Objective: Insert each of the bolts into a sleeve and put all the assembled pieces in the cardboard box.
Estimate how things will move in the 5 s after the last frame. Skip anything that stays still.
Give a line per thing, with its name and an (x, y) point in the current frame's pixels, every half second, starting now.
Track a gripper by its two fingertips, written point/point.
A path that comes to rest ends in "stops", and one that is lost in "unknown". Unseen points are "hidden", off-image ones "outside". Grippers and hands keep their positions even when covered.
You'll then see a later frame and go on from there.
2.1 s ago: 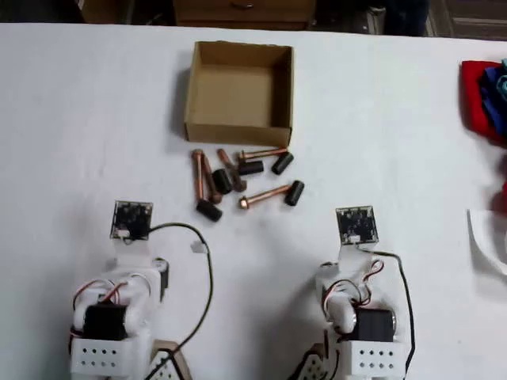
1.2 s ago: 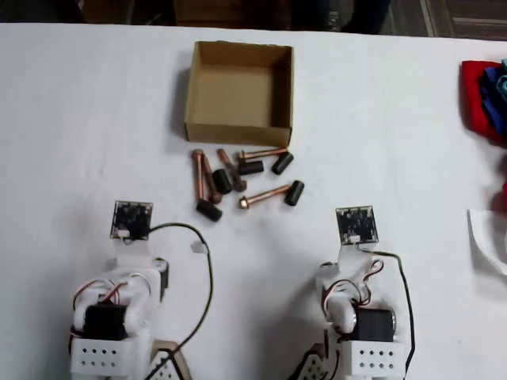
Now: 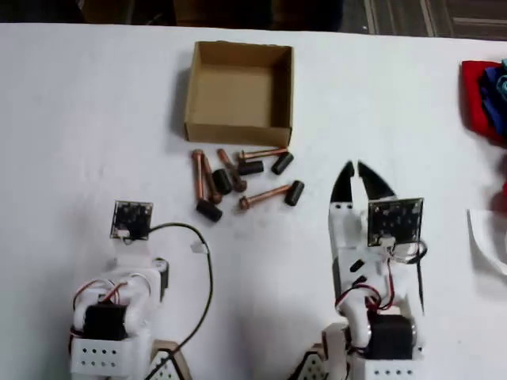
black sleeve: (295, 193) (295, 194) (295, 194) (295, 195) (303, 198) (312, 201) (321, 203) (329, 201) hidden hidden hidden
left gripper: (143, 265)/(151, 265) (143, 265)/(151, 265) (143, 265)/(151, 265) (143, 265)/(151, 265) (143, 265)/(151, 265) (143, 265)/(151, 265) (143, 265)/(151, 265) (143, 265)/(151, 265) (144, 266)/(152, 266) (148, 267)/(156, 267) (129, 233)/(144, 230)
right gripper: (350, 161)/(359, 161) (330, 171)/(341, 172) (309, 182)/(323, 184) (288, 192)/(305, 196) (297, 197)/(312, 197) (306, 201)/(319, 199) (315, 204)/(326, 200) (324, 202)/(334, 198) (334, 210)/(344, 206) (336, 233)/(346, 229) (337, 239)/(347, 235)

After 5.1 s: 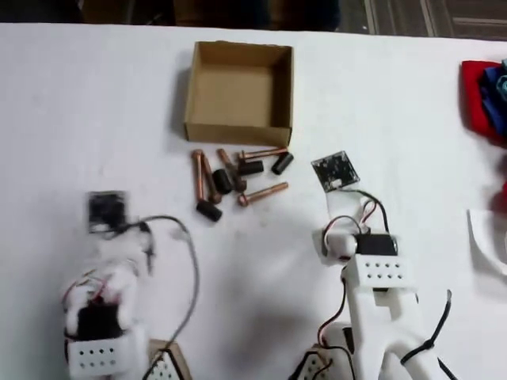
copper bolt: (199, 174) (199, 174) (199, 174) (199, 174) (201, 174) (207, 174) (208, 174) (192, 189) (166, 212) (154, 215) (145, 216)
left gripper: (124, 224)/(141, 221) (52, 169)/(74, 163) (100, 167)/(121, 163) (147, 165)/(168, 162) (181, 164)/(200, 162) (194, 164)/(212, 162) (202, 166)/(216, 165) (189, 184)/(196, 186) (163, 208)/(170, 211) (151, 210)/(159, 212) (142, 209)/(151, 211)
right gripper: (337, 240)/(347, 236) (336, 242)/(346, 238) (334, 246)/(345, 242) (333, 249)/(344, 246) stops

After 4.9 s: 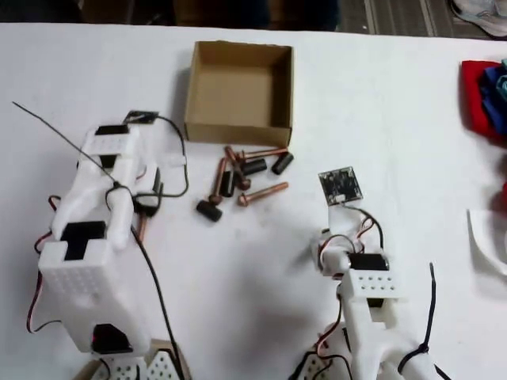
black sleeve: hidden hidden hidden hidden (266, 159) (251, 133) (238, 137) (236, 139) (233, 140) hidden hidden
copper bolt: (145, 217) (147, 214) (149, 210) (154, 187) (155, 134) (158, 105) (198, 101) (207, 98) (216, 95) (221, 98) (223, 106)
left gripper: (142, 212)/(150, 214) (145, 199)/(153, 201) (147, 197)/(156, 198) (152, 174)/(161, 176) (148, 121)/(160, 121) (141, 85)/(158, 84) (180, 82)/(199, 80) (191, 77)/(209, 76) (202, 72)/(219, 72) (207, 75)/(224, 76) (209, 83)/(226, 84)
right gripper: (332, 251)/(343, 248) (332, 251)/(343, 248) (329, 246)/(340, 243) (307, 214)/(319, 210) (258, 157)/(274, 152) (242, 130)/(260, 125) (229, 136)/(246, 130) (226, 138)/(243, 132) (224, 140)/(241, 133) stops

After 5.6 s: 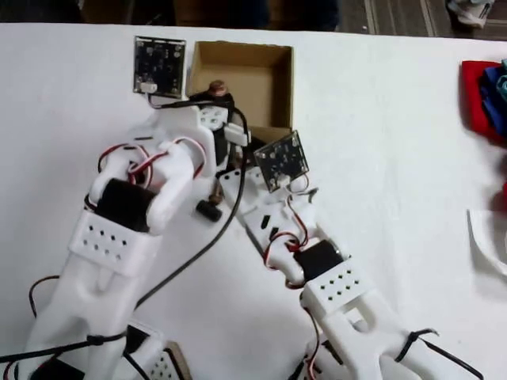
copper bolt: (226, 116) (228, 129) (231, 141) (240, 138) (259, 115) (274, 105) (286, 102) (276, 106) (275, 107) (275, 107) hidden
left gripper: (212, 93)/(228, 94) (214, 110)/(229, 113) (216, 125)/(231, 130) (195, 149)/(208, 154) (138, 188)/(152, 190) (114, 204)/(128, 205) stops
right gripper: (223, 142)/(240, 135) (224, 142)/(240, 135) (224, 142)/(241, 135) (232, 133)/(248, 127) (253, 112)/(267, 107) (269, 102)/(281, 99) (280, 101)/(292, 99) (272, 108)/(284, 105) (271, 108)/(283, 106) (269, 109)/(285, 106) (269, 102)/(288, 99)

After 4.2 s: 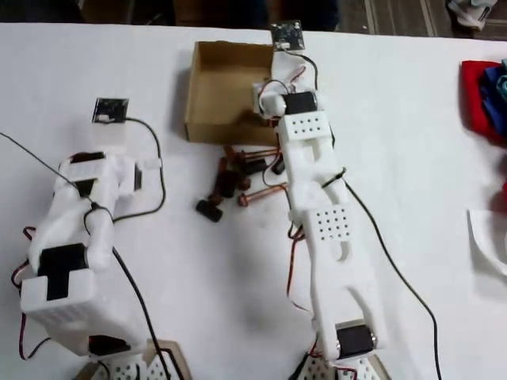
left gripper: (111, 206)/(125, 207) (111, 206)/(125, 207) (111, 206)/(125, 207) (111, 206)/(125, 207) (111, 206)/(125, 207) (111, 206)/(125, 207) (111, 206)/(125, 207) (104, 207)/(118, 208) (67, 211)/(81, 208) (39, 221)/(51, 215) (33, 223)/(45, 217)
right gripper: (270, 108)/(283, 106) (268, 110)/(287, 106) (269, 97)/(289, 94) (309, 108)/(327, 108) (307, 112)/(326, 112) (307, 112)/(326, 112) (308, 111)/(327, 110) (300, 113)/(320, 112) (244, 162)/(261, 156) (211, 207)/(226, 196) (204, 216)/(215, 205)

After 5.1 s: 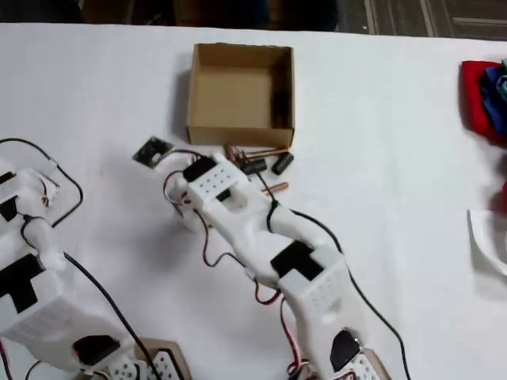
left gripper: (33, 223)/(45, 217) (33, 223)/(45, 217) (33, 223)/(45, 217) (36, 222)/(48, 215) (58, 214)/(71, 210) (80, 207)/(94, 204) (212, 184)/(226, 191) (234, 196)/(247, 207) (240, 192)/(252, 204) (243, 188)/(255, 202) (246, 188)/(255, 201)
right gripper: (204, 216)/(214, 205) (222, 210)/(231, 200) (276, 225)/(286, 218) (280, 236)/(291, 230) (311, 218)/(322, 214) (341, 199)/(353, 199) (358, 200)/(370, 203) (358, 207)/(370, 209) (375, 207)/(387, 210) stops

